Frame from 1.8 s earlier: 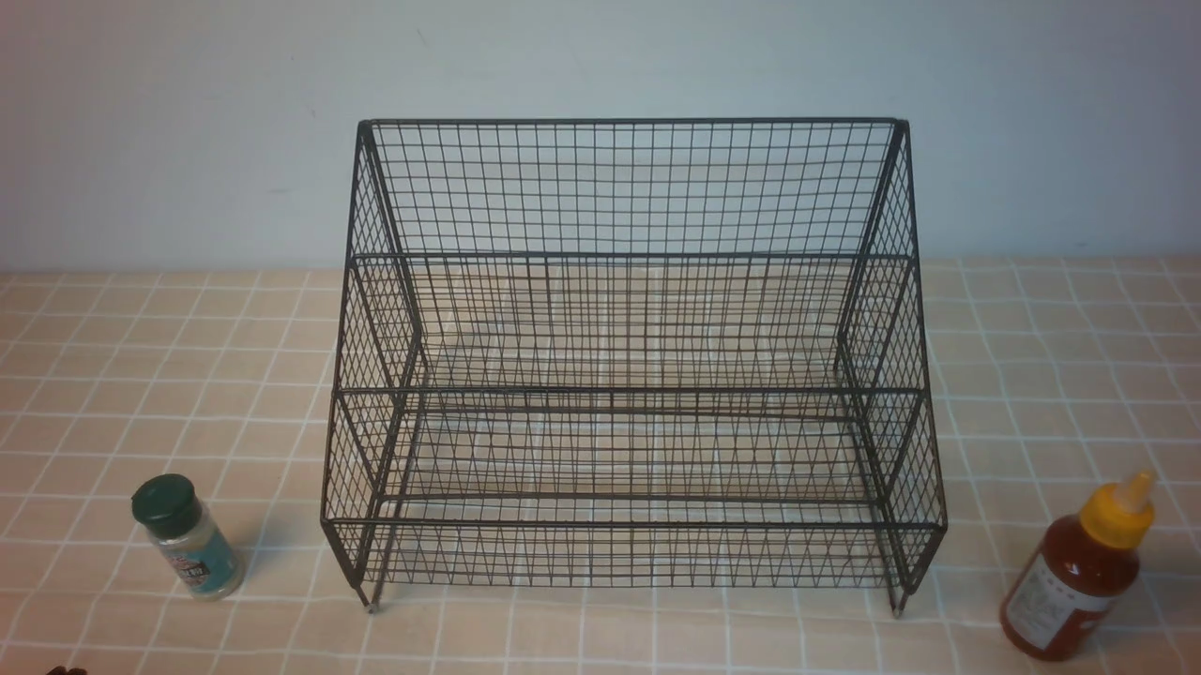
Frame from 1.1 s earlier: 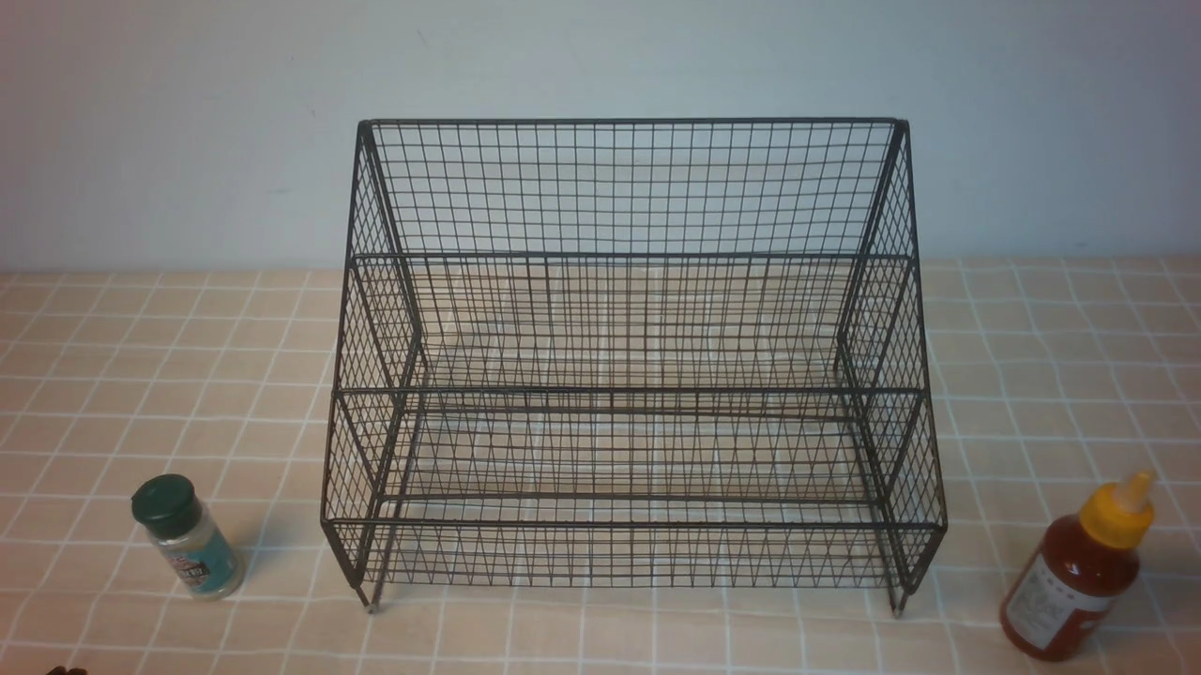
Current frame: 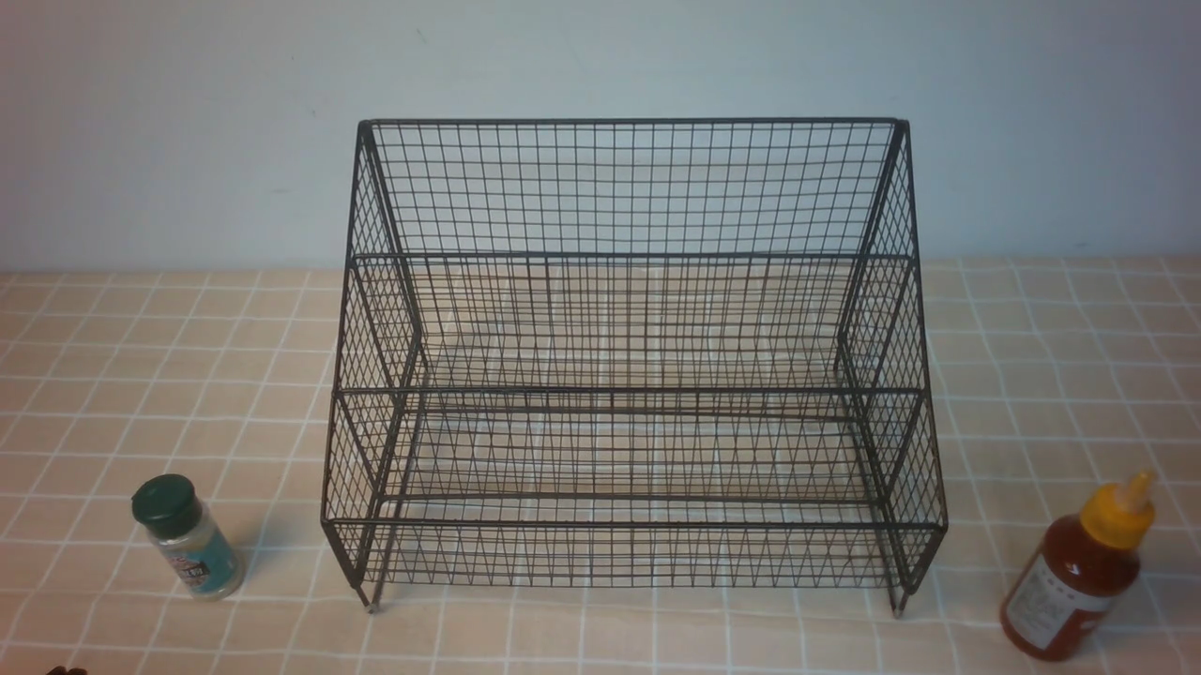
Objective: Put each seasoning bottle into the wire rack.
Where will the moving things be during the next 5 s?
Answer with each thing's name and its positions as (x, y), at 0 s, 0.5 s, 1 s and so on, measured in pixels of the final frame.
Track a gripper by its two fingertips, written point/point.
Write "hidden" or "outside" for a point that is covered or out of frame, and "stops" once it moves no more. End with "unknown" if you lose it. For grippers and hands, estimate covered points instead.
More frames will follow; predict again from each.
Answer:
red sauce bottle with yellow cap: (1075, 576) (1075, 576) (1070, 581) (1132, 366) (837, 396) (794, 472) (790, 484) stops
right gripper: outside (1070, 429)/(1094, 516) (1047, 493)/(1053, 551) (1137, 253)/(1164, 323) (798, 285)/(828, 358) (736, 381)/(747, 435) (799, 341)/(865, 398) outside outside outside outside

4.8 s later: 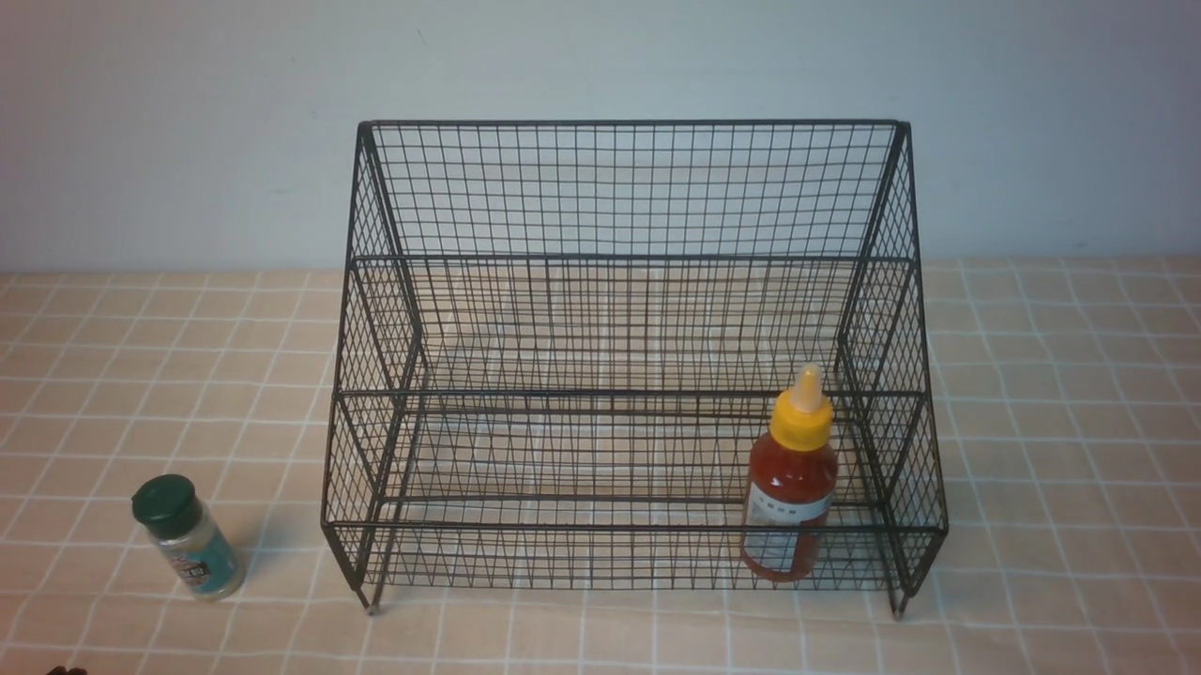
small shaker with green cap: (188, 538) (188, 538) (188, 538) (188, 538) (188, 538) (188, 538) (188, 538) (188, 538) (185, 540) (177, 512) (247, 379)
left gripper: (56, 669)/(77, 669) (56, 669)/(77, 669) (56, 669)/(77, 669) (52, 669)/(73, 669) outside outside outside (176, 411)/(165, 489) (209, 434)/(193, 500) (203, 433)/(192, 488) (260, 282)/(245, 350)

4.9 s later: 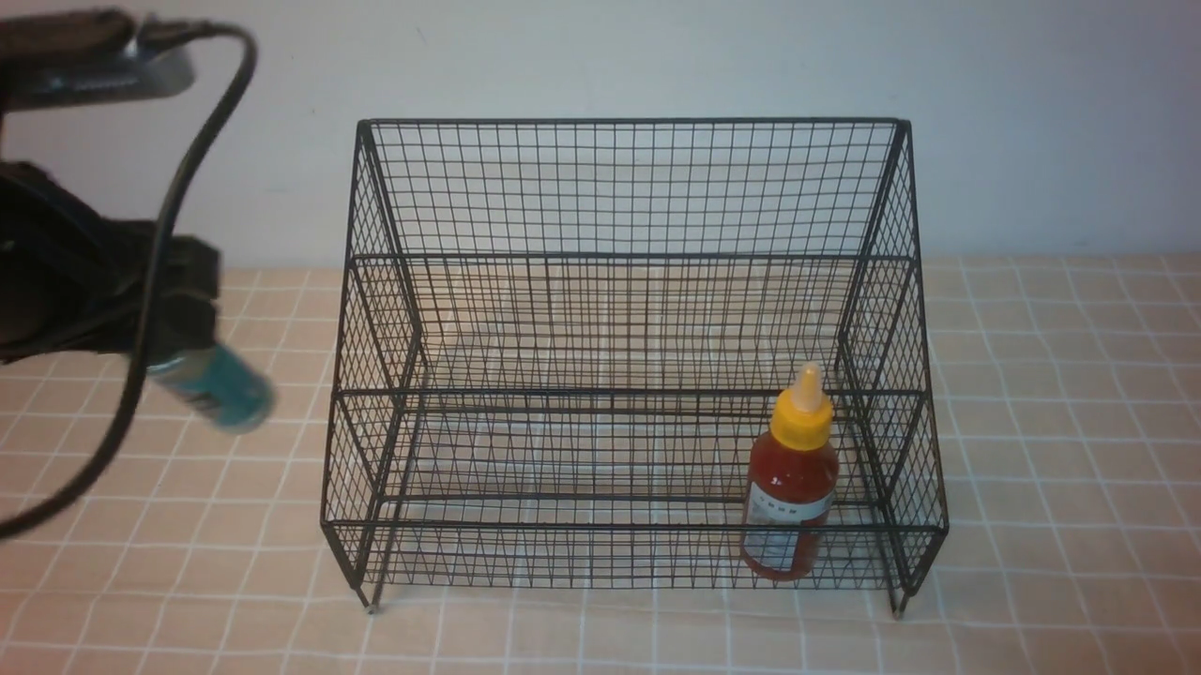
small shaker with green cap: (197, 369) (447, 420) (456, 479) stops
left gripper: (206, 268)/(193, 337) (477, 337)/(454, 398) (480, 398)/(449, 448) (462, 314)/(411, 380) (393, 293)/(342, 361) (251, 363)/(225, 415) (108, 434)/(108, 470) (11, 600)/(34, 607) (56, 671)/(77, 671) stops

